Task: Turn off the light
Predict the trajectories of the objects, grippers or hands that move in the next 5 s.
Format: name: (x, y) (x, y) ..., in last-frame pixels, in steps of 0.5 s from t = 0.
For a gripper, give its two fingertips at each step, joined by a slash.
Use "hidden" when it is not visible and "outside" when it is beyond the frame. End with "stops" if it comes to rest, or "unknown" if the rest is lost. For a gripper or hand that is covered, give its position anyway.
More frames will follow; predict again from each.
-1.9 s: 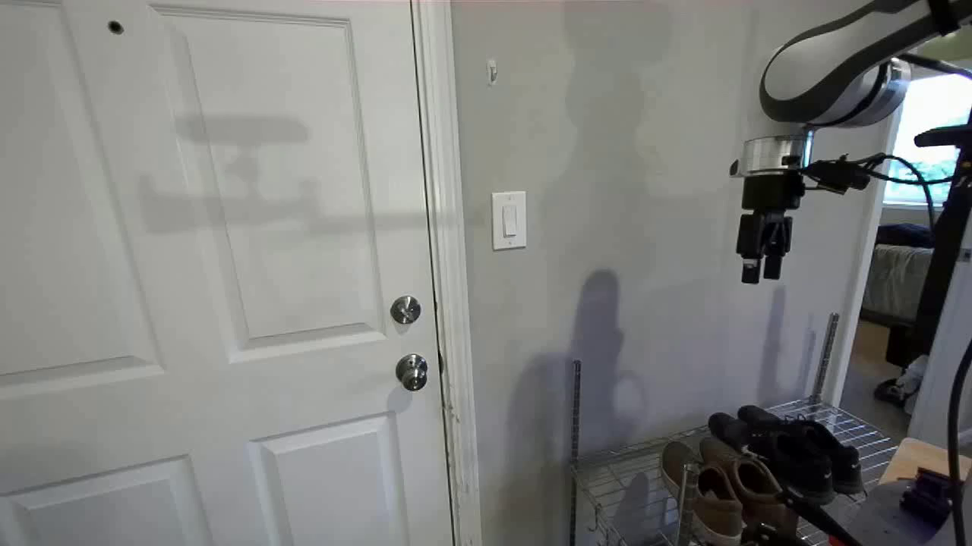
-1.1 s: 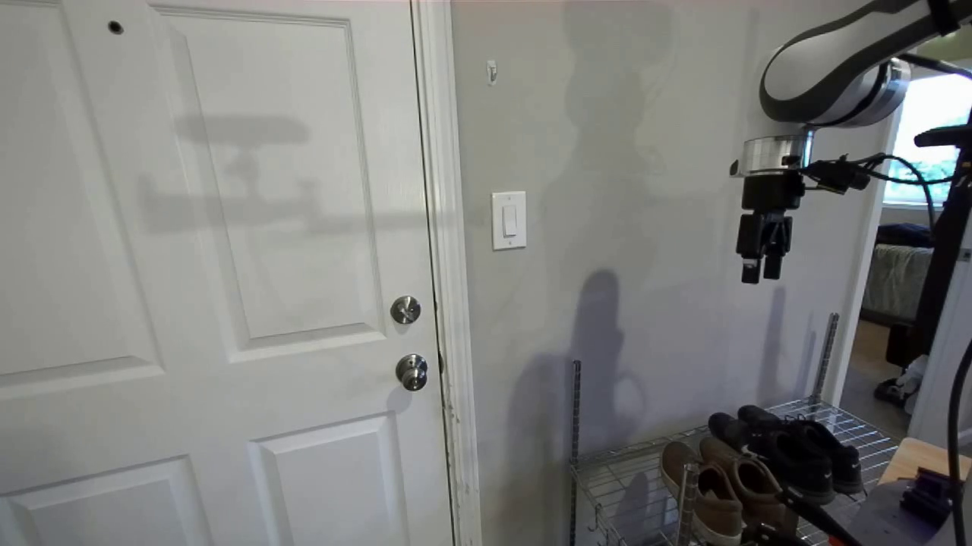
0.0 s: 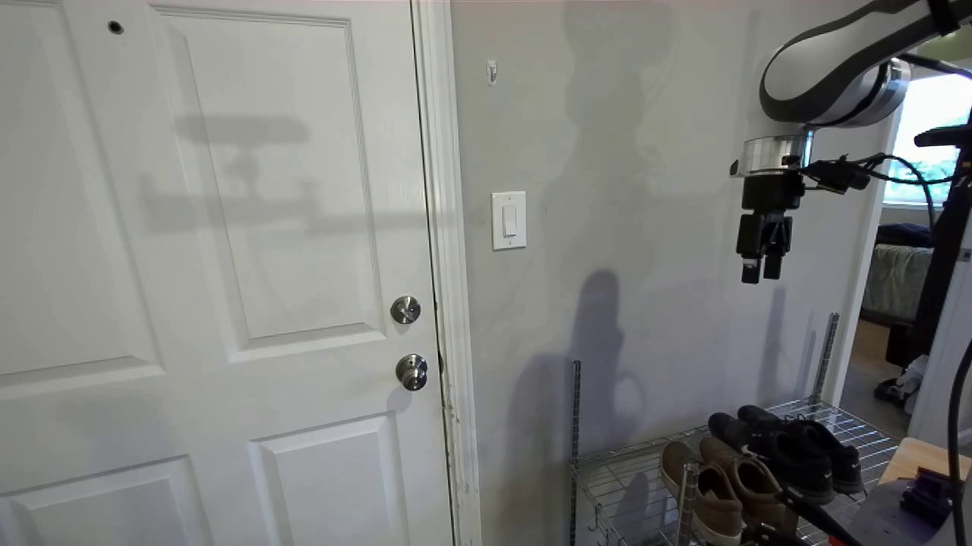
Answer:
gripper: (772, 279)/(752, 283) (772, 279)/(752, 283) (769, 291)/(750, 295) (752, 329)/(742, 337) (668, 332)/(659, 349) (627, 310)/(611, 326) (627, 310)/(611, 326) (579, 298)/(561, 315) (534, 262)/(509, 276) (523, 182)/(494, 187) (541, 233)/(512, 238)

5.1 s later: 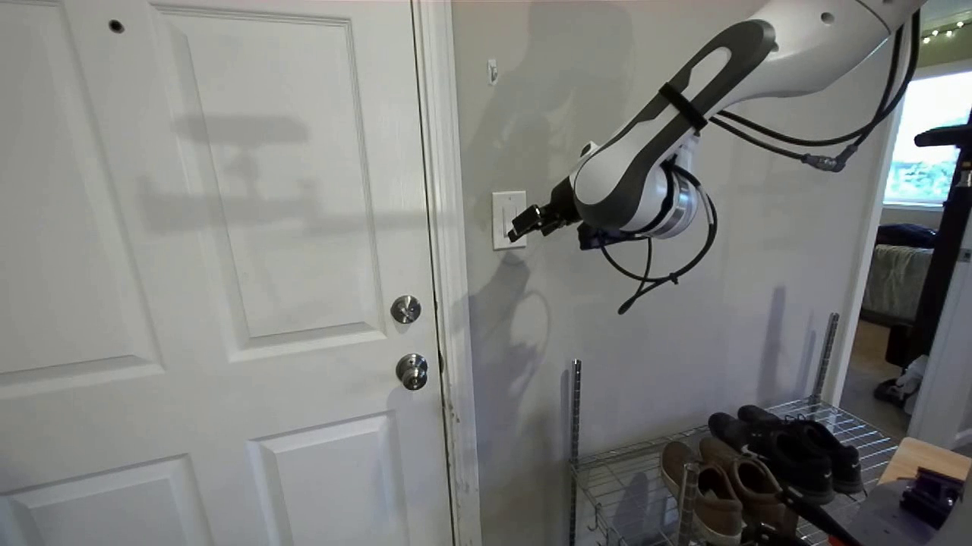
gripper: (541, 233)/(512, 238) (545, 222)/(515, 227) (562, 212)/(533, 217) (556, 237)/(526, 243) (548, 223)/(516, 226) (538, 229)/(504, 231) (531, 236)/(495, 237) (543, 224)/(506, 222) (554, 227)/(518, 225) stops

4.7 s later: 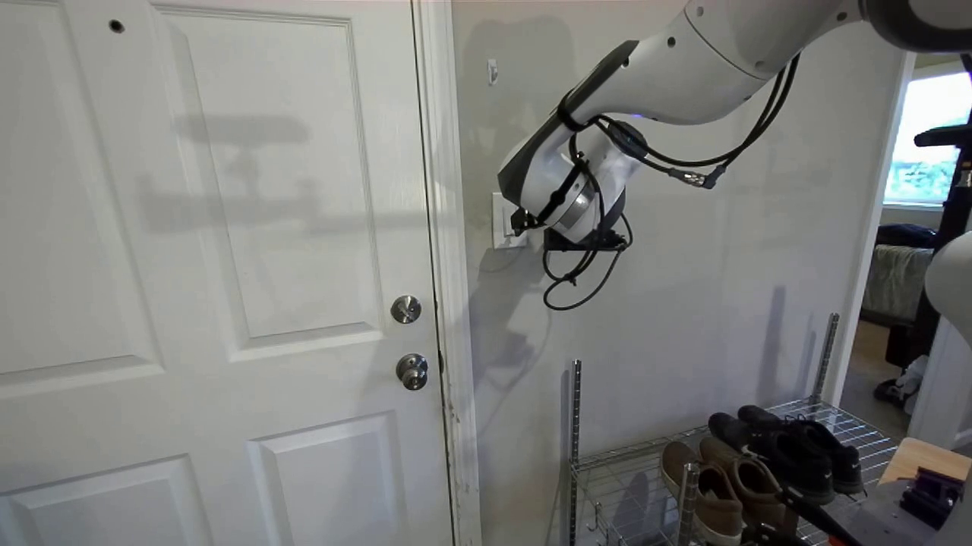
gripper: (554, 233)/(518, 232) (548, 230)/(513, 229) (544, 232)/(510, 232) (545, 234)/(510, 232) (548, 234)/(513, 233) (551, 239)/(515, 236) (557, 238)/(521, 236) (552, 240)/(516, 239) (538, 226)/(502, 224) stops

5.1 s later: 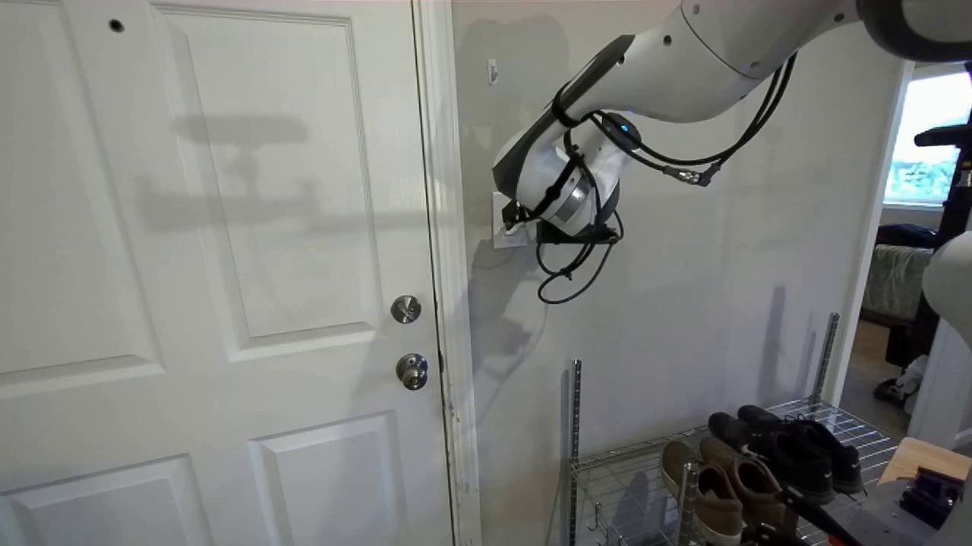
gripper: (545, 228)/(509, 226) (548, 230)/(513, 229) (548, 232)/(513, 232) (554, 238)/(519, 239) (569, 239)/(533, 242) (571, 239)/(535, 244) (555, 239)/(520, 244) (547, 229)/(511, 234) (547, 224)/(512, 229) (545, 229)/(511, 234) (552, 232)/(517, 237)

